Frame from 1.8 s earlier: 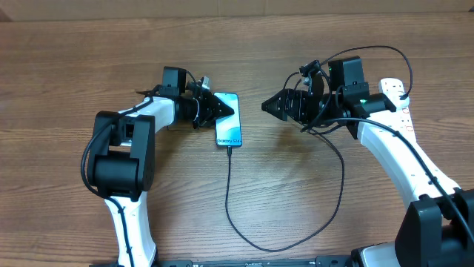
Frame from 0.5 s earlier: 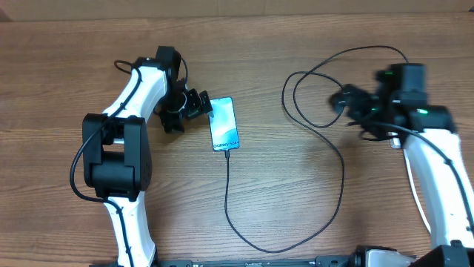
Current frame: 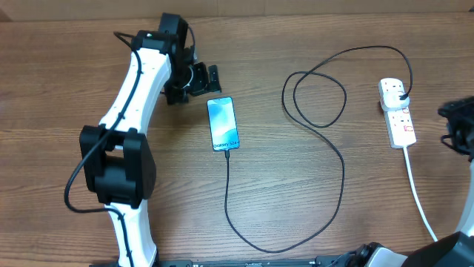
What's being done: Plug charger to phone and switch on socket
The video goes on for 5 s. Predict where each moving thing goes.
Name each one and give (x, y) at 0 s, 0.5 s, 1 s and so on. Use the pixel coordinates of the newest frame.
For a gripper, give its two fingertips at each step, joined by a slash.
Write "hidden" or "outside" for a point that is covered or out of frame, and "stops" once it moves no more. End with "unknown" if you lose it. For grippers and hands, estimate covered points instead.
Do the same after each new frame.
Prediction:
robot's left gripper: (189, 99)/(221, 90) (208, 89)/(243, 85) stops
robot's right gripper: (449, 107)/(457, 126) (438, 119)/(438, 119) (415, 105)/(415, 105) (406, 103)/(406, 103) (413, 111)/(413, 111) (413, 109)/(413, 109) (408, 112)/(408, 112) (407, 109)/(407, 109) (405, 110)/(405, 110) (404, 110)/(404, 110) (399, 112)/(399, 112)

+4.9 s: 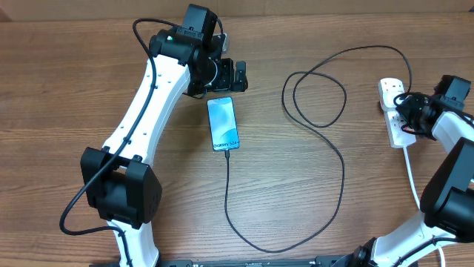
robot's left gripper: (211, 88)/(246, 85) (210, 92)/(245, 90) (203, 92)/(239, 94) (164, 115)/(209, 122) (143, 174)/(188, 185) (140, 186)/(184, 194) (139, 189)/(183, 198) (124, 202)/(169, 206) (100, 146)/(151, 147) (114, 147)/(159, 147) (129, 157)/(168, 157)
robot's right gripper: (401, 112)/(401, 112) (383, 114)/(383, 114) (390, 108)/(390, 108) (298, 144)/(332, 132) (277, 147)/(312, 134) (271, 148)/(306, 138) stops

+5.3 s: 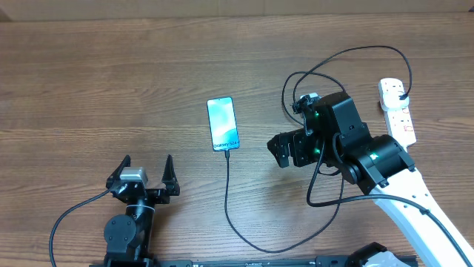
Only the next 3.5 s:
robot's right gripper: (271, 146)/(305, 136) (272, 148)/(306, 138) (277, 114)/(314, 103) (323, 135)/(358, 133) (328, 149)/(362, 145) (325, 154)/(358, 149) stops

